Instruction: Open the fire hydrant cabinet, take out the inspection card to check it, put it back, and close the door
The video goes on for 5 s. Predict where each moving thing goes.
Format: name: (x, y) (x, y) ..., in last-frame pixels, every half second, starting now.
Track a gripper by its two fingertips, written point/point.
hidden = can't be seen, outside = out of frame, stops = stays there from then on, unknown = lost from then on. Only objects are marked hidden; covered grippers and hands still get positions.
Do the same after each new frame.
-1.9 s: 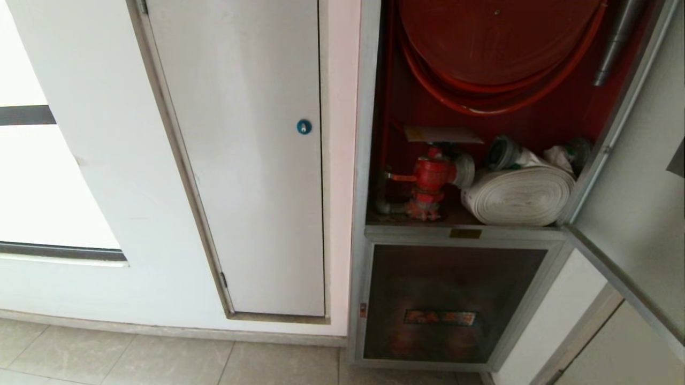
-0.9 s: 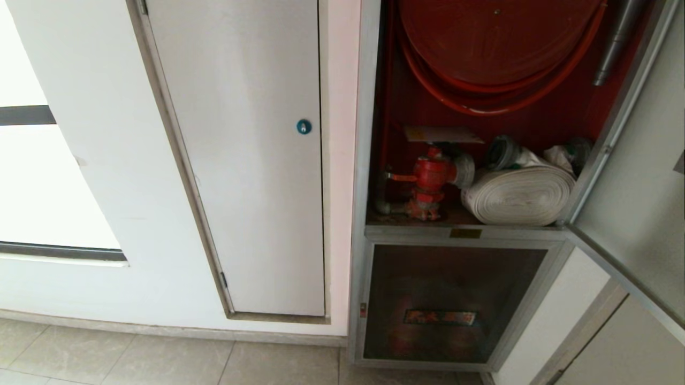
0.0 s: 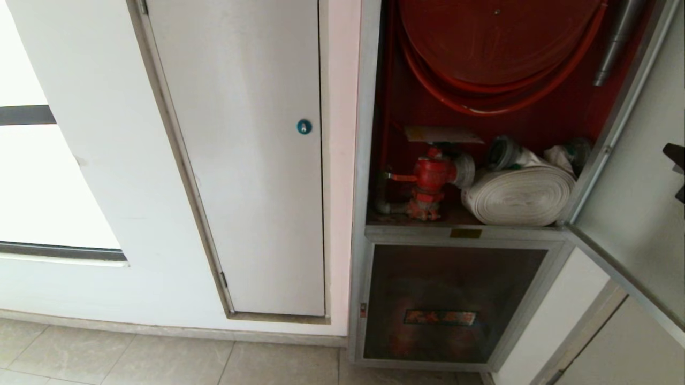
laminated inspection card: (443, 135) (443, 135) (443, 135) (443, 135) (443, 135) (449, 140) (461, 150) (481, 165) (513, 189) (536, 205) (538, 206)

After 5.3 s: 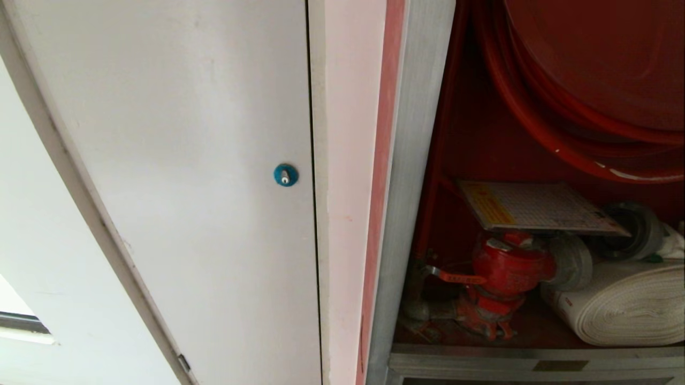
laminated inspection card: (538, 206) (538, 206) (538, 206) (537, 206) (535, 206) (538, 210) (551, 222) (566, 242) (584, 270) (602, 298) (586, 265)
right gripper: outside (642, 236)/(627, 286) (616, 221)/(608, 278) (599, 213)/(595, 262) (582, 205)/(581, 246) (576, 203)/(578, 233) (593, 213)/(596, 228) (614, 231)/(616, 237) (639, 257)/(642, 263) (664, 284)/(667, 289) (658, 247)/(662, 252)

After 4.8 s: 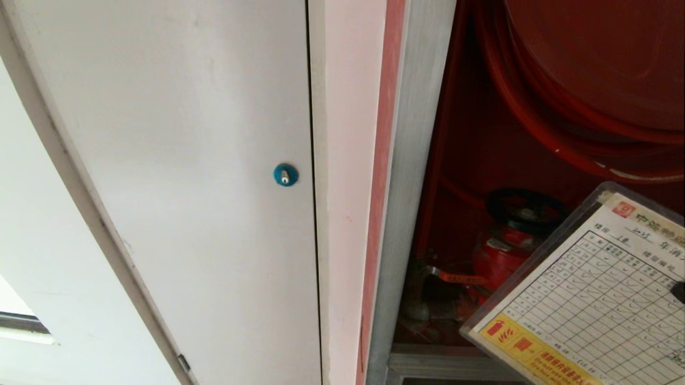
laminated inspection card: (599, 304) (562, 213) (479, 201) (440, 196) (443, 193) (469, 189) (505, 184) (540, 180) (563, 199) (579, 230) (575, 231)
right gripper: (672, 288)/(675, 293) (632, 191)/(636, 196) (512, 169)/(517, 174) (459, 162)/(464, 166) (463, 162)/(469, 166) (495, 154)/(500, 158) (540, 141)/(545, 146) (585, 128)/(590, 134) (614, 153)/(618, 159) (635, 197)/(639, 202) (631, 213)/(633, 218)

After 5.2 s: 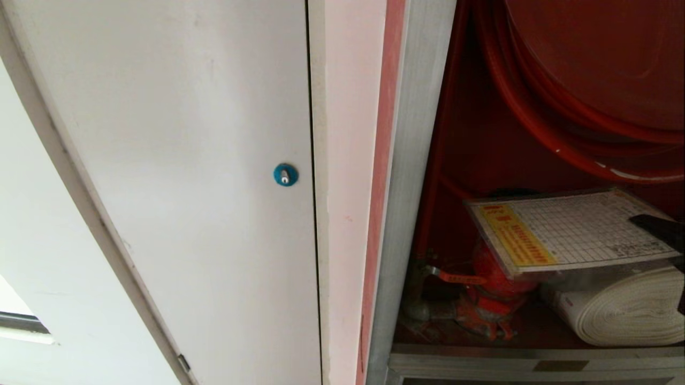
laminated inspection card: (573, 231) (548, 217) (531, 209) (527, 205) (531, 200) (534, 206) stops
right gripper: (628, 218)/(630, 224) (595, 204)/(597, 209) (575, 197)/(577, 202) (569, 195)/(571, 205) (574, 192)/(574, 211) (579, 185)/(579, 235) (591, 198)/(587, 251) outside outside outside outside

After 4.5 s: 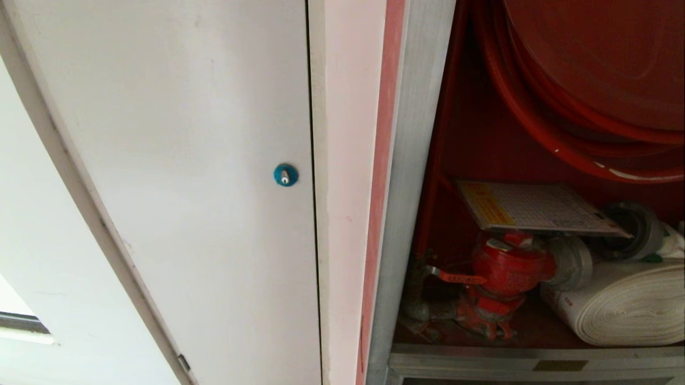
laminated inspection card: (538, 207) (538, 207) (538, 207) (538, 207) (538, 207) (538, 207) (537, 205) (536, 204) (502, 180) (474, 160) (457, 146)

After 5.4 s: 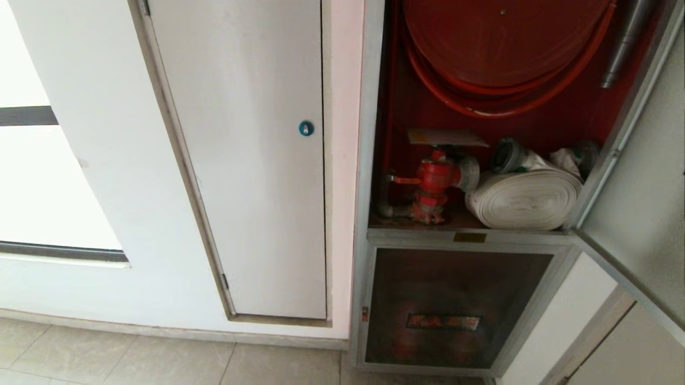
laminated inspection card: (446, 137) (435, 130) (428, 125) stops

